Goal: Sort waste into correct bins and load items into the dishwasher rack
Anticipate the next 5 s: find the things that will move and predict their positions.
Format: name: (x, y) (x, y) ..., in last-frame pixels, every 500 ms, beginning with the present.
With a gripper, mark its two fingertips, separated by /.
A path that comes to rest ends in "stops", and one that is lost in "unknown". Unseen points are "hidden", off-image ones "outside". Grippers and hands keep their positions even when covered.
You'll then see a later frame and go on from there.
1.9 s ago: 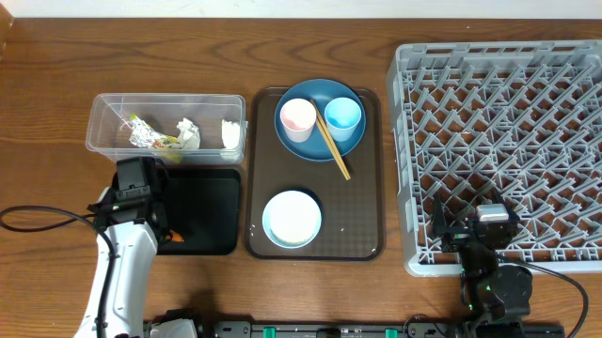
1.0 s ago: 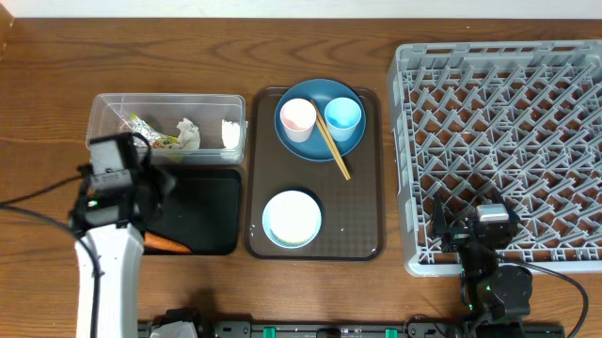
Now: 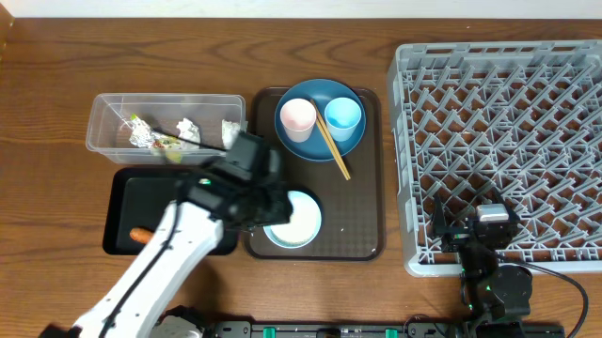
left gripper: (280, 199)/(273, 218) (307, 203)/(318, 218) (309, 199)/(322, 214) (310, 206)/(326, 220) (310, 211)/(328, 225) (309, 216)/(329, 228) (307, 218)/(328, 229) (307, 218)/(327, 229) (305, 217)/(325, 227) (304, 216)/(320, 224) (304, 216)/(317, 222)

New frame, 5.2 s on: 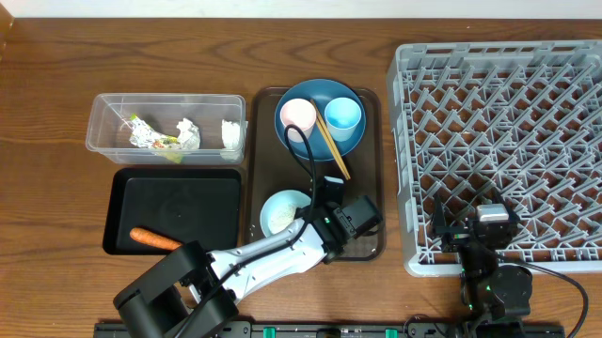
light blue bowl: (289, 218) (282, 214) (278, 208) hidden (173, 188) (164, 189) (170, 190) (177, 190) (180, 185) (182, 185) (204, 183)
white rice: (289, 220) (283, 216) (281, 210) hidden (169, 199) (158, 207) (164, 220) (171, 220) (171, 217) stops
left gripper: (305, 216)/(316, 222) (301, 213)/(312, 218) (269, 203)/(278, 208) (207, 190)/(214, 196) (179, 180)/(185, 187) (164, 177)/(168, 182) (160, 179)/(164, 183) (164, 179)/(167, 183) (166, 173)/(169, 177) (168, 172)/(172, 176) (195, 169)/(199, 173)

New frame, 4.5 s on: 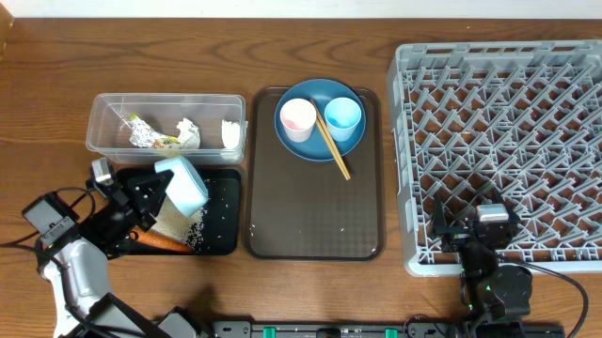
light blue bowl: (182, 185) (204, 183) (225, 180) (248, 183) (271, 201) (285, 210) (288, 214) stops
left gripper: (168, 172)/(172, 176) (195, 169)/(199, 173) (222, 166)/(226, 170) (251, 169)/(255, 174) (286, 194)/(292, 199) (301, 207)/(312, 213) (303, 207)/(317, 214) (293, 182)/(310, 192) (245, 145)/(262, 156) (246, 141)/(265, 151) (260, 129)/(277, 137)

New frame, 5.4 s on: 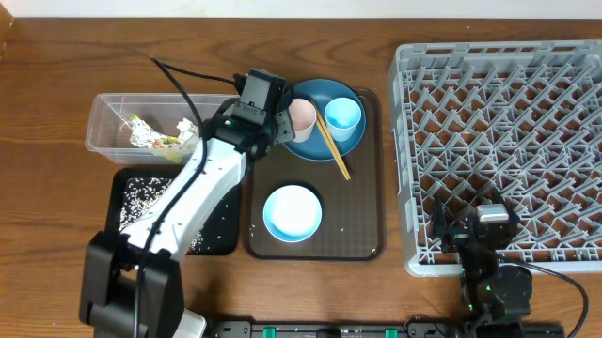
pink cup: (298, 119) (298, 119) (298, 119) (298, 119) (298, 119) (296, 113) (301, 107) (293, 100) (300, 112) (298, 115) (307, 121)
left gripper: (273, 118)/(290, 124) (276, 117)/(293, 122) (277, 117)/(294, 123) (278, 117)/(294, 123) (281, 118)/(288, 121) (279, 112)/(286, 115) (281, 112)/(285, 109) (271, 110)/(275, 104) (278, 118)/(280, 112) (277, 120)/(278, 114) (285, 125)/(287, 118)
right gripper: (437, 195)/(496, 191) (437, 195)/(496, 191) (437, 195)/(496, 191) (437, 195)/(496, 191) (437, 195)/(496, 191) (437, 195)/(496, 191) (437, 195)/(496, 191) (436, 195)/(494, 191) (410, 206)/(458, 182) (388, 209)/(412, 155) (370, 198)/(393, 147)

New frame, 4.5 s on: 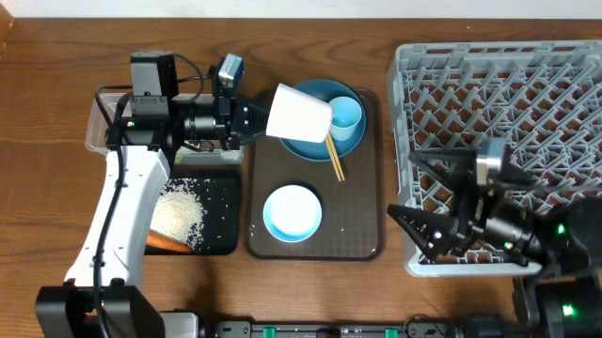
pink cup: (298, 115) (307, 121) (316, 127) (325, 133) (325, 132) (324, 131) (325, 132) (346, 126) (388, 121) (423, 125) (459, 130)
left gripper: (277, 120)/(278, 114) (285, 125)/(287, 118) (293, 130)/(295, 123) (301, 134)/(303, 128) (300, 134)/(302, 128) (299, 134)/(301, 128) (301, 134)/(304, 123) (305, 132)/(311, 119) (307, 130)/(316, 117) (309, 123)/(317, 113) (312, 116)/(317, 110)
right gripper: (388, 209)/(412, 155) (370, 198)/(393, 147) (351, 186)/(373, 139) (333, 175)/(354, 131) (331, 163)/(349, 128) (331, 159)/(347, 128) (333, 157)/(347, 127) (353, 150)/(367, 122) (392, 141)/(405, 117) (422, 142)/(436, 118) (451, 143)/(466, 120)

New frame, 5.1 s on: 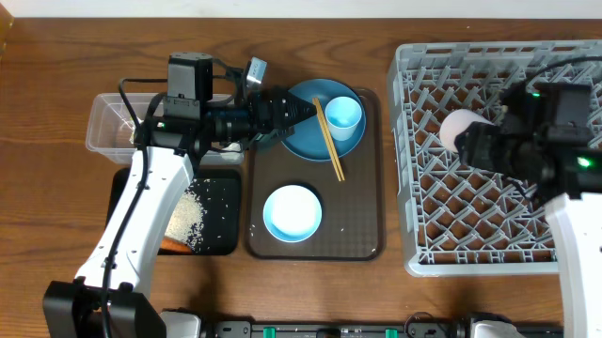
pink cup: (466, 131) (459, 146) (451, 162) (445, 177) (439, 186) (439, 186) (437, 188) stops
left gripper: (312, 115)/(317, 109) (312, 115)/(317, 109) (312, 115)/(317, 109) (312, 115)/(317, 109) (312, 115)/(317, 109) (312, 115)/(317, 109) (312, 115)/(317, 109) (314, 115)/(319, 109) (318, 116)/(323, 110) (338, 127)/(345, 115) (338, 125)/(347, 116)
right gripper: (457, 144)/(472, 120) (452, 159)/(464, 133) (446, 174)/(456, 146) (441, 188)/(448, 159) (436, 197)/(441, 168) (435, 198)/(440, 167) (434, 196)/(438, 163) (433, 191)/(436, 155) (432, 180)/(434, 144) (431, 183)/(434, 146) (431, 187)/(434, 149)

